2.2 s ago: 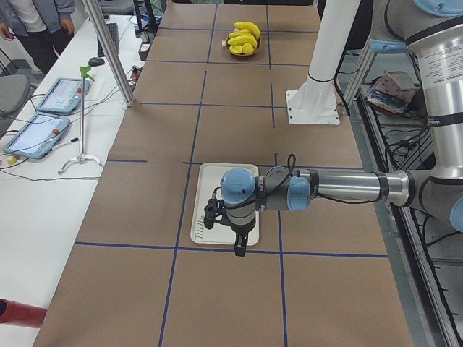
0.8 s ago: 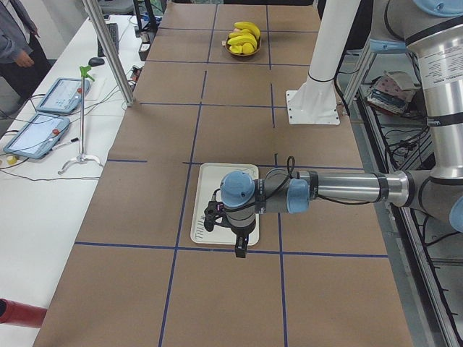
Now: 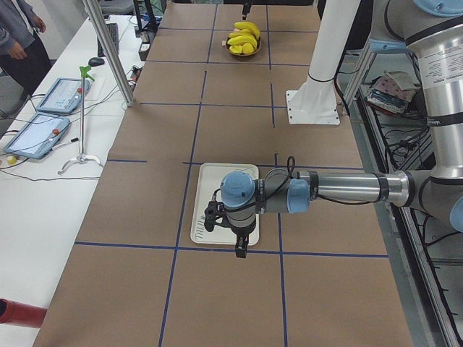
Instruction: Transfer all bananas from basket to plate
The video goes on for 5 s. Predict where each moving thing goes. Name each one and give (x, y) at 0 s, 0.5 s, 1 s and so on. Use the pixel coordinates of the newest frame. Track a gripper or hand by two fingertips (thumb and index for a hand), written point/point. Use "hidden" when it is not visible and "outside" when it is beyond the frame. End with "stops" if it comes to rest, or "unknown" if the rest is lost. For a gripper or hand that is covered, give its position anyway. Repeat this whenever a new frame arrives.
yellow banana: (248, 27) (248, 27) (248, 27) (248, 27) (249, 27) (248, 25) (247, 23) (242, 32) (238, 43) (239, 53) (239, 63)
human hand on the left: (26, 54)/(23, 59) (34, 52)/(31, 57) (37, 53)/(34, 58) (37, 56)/(35, 61) (33, 62)/(31, 67) (35, 71)/(34, 76) (36, 80)/(36, 85) (21, 84)/(20, 89) (6, 87)/(5, 92) (7, 88)/(6, 93) (9, 90)/(7, 95)
human hand on the right: (39, 29)/(42, 33) (35, 33)/(37, 36) outside outside (28, 43)/(31, 47) (31, 59)/(35, 63) (34, 75)/(38, 80) outside outside outside outside
robot's left gripper: (244, 252)/(247, 227) (244, 252)/(247, 227) (244, 253)/(247, 227) (244, 253)/(247, 227) (244, 253)/(248, 227) (244, 253)/(248, 227) (241, 249)/(246, 224) (217, 232)/(225, 208) (203, 212)/(215, 191) (204, 171)/(211, 152) (215, 125)/(216, 106)
robot's right gripper: (245, 19)/(249, 12) (250, 27)/(253, 19) (253, 30)/(256, 21) (254, 31)/(257, 22) (255, 31)/(256, 25) (254, 29)/(255, 26) (254, 26)/(255, 23) (249, 32)/(250, 29) (245, 47)/(246, 46) (245, 62)/(246, 61) (246, 71)/(246, 70)

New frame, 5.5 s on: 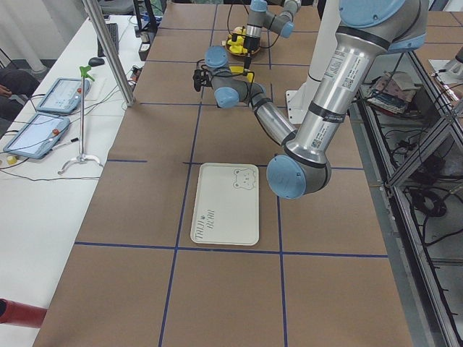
yellow banana: (239, 72) (239, 77) (238, 83) (238, 86) (239, 86) (240, 86) (240, 86) (237, 95) (232, 105) (229, 119) (228, 145)
robot's left gripper: (222, 105)/(222, 88) (226, 97)/(226, 80) (230, 93)/(228, 76) (230, 92)/(229, 77) (231, 91)/(230, 80) (231, 89)/(230, 83) (231, 88)/(231, 82) (231, 91)/(230, 85) (224, 105)/(223, 100) (219, 121)/(217, 116) (219, 149)/(217, 143)
robot's right gripper: (245, 76)/(245, 75) (243, 85)/(242, 84) (243, 89)/(243, 88) (246, 91)/(245, 90) (247, 90)/(247, 89) (247, 90)/(247, 89) (247, 90)/(247, 88) (249, 86)/(248, 84) (254, 78)/(253, 75) (254, 69)/(254, 63) (248, 61)/(248, 53)

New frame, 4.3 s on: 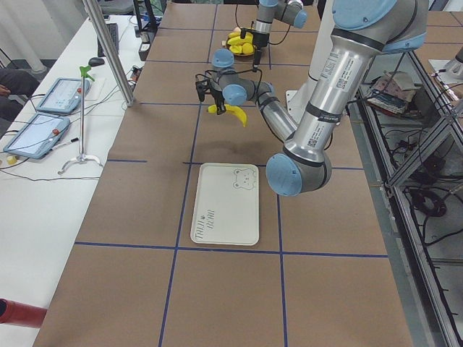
yellow banana: (229, 111) (229, 136) (225, 163) (220, 191) (222, 206) (228, 213) (231, 222) (229, 224) stops
robot's left gripper: (220, 114)/(218, 108) (219, 140)/(216, 134) (217, 168)/(214, 162) (208, 196)/(206, 189) (206, 211)/(203, 204) (215, 220)/(211, 213) (219, 229)/(215, 222) (218, 234)/(212, 222) (218, 226)/(211, 206) (217, 213)/(212, 194) (217, 213)/(212, 192)
robot's right gripper: (255, 72)/(255, 67) (250, 64)/(251, 56) (243, 53)/(242, 45) (238, 38)/(236, 30) (237, 32)/(234, 25) (238, 31)/(235, 24) (239, 30)/(235, 23) (239, 30)/(236, 23) (240, 30)/(237, 22) (243, 30)/(241, 23) (248, 36)/(245, 28)

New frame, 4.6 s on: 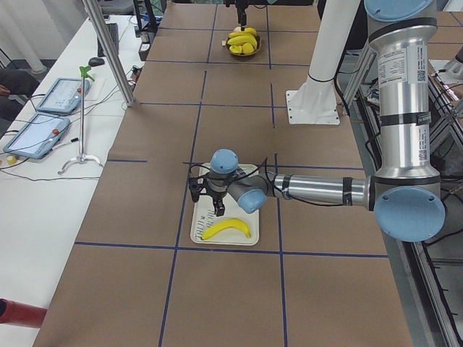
yellow banana: (243, 40) (243, 40) (243, 40) (243, 40) (243, 40) (243, 40) (243, 40) (239, 42) (240, 48) (242, 56) (245, 65)
robot's left gripper: (217, 213)/(212, 193) (217, 213)/(212, 193) (217, 214)/(213, 194) (217, 215)/(213, 195) (217, 215)/(213, 195) (217, 215)/(213, 195) (217, 212)/(213, 192) (218, 198)/(214, 178) (217, 174)/(216, 154) (216, 142)/(216, 122) (224, 111)/(222, 92)
robot's right gripper: (244, 30)/(241, 23) (249, 38)/(246, 29) (251, 42)/(248, 33) (251, 43)/(249, 35) (251, 43)/(249, 37) (250, 43)/(249, 39) (250, 42)/(249, 38) (247, 45)/(246, 42) (246, 49)/(246, 48) (246, 58)/(246, 58) (248, 66)/(249, 66)

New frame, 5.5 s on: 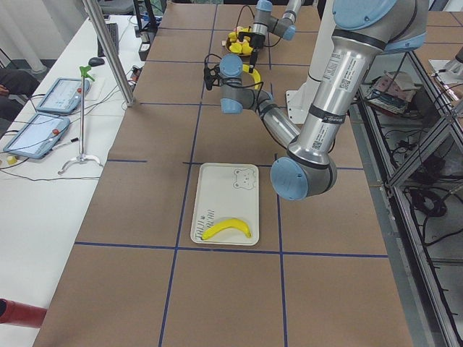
yellow banana: (248, 73) (250, 78) (251, 83) (252, 84) (251, 84) (251, 83) (251, 83) (251, 83) (250, 84) (248, 88) (244, 100)
robot's left gripper: (229, 95)/(227, 76) (236, 86)/(234, 67) (238, 85)/(236, 67) (239, 86)/(237, 71) (240, 85)/(239, 73) (241, 85)/(239, 74) (241, 84)/(240, 75) (241, 83)/(240, 76) (240, 84)/(239, 77) (237, 89)/(236, 83) (228, 102)/(226, 96)
robot's right gripper: (251, 73)/(251, 74) (255, 81)/(255, 82) (257, 84)/(257, 85) (257, 84)/(257, 85) (257, 84)/(257, 85) (257, 84)/(257, 85) (257, 84)/(257, 85) (257, 84)/(257, 85) (257, 82)/(257, 84) (257, 80)/(257, 82) (258, 76)/(259, 75)

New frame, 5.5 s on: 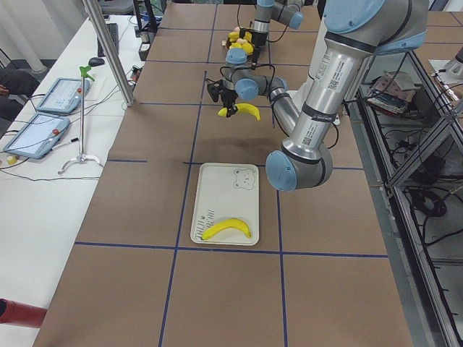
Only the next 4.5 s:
yellow banana: (241, 110) (235, 129) (229, 148) (224, 168) (221, 190) (220, 204) (219, 210) stops
robot's left gripper: (228, 117)/(225, 111) (227, 134)/(223, 130) (215, 157)/(210, 152) (210, 181)/(204, 175) (207, 203)/(201, 198) (207, 222)/(201, 216) (208, 226)/(201, 220) (214, 221)/(198, 208) (215, 186)/(201, 171) (232, 157)/(223, 140)
robot's right gripper: (254, 70)/(255, 66) (247, 62)/(248, 55) (241, 50)/(240, 43) (238, 39)/(236, 32) (238, 37)/(236, 30) stops

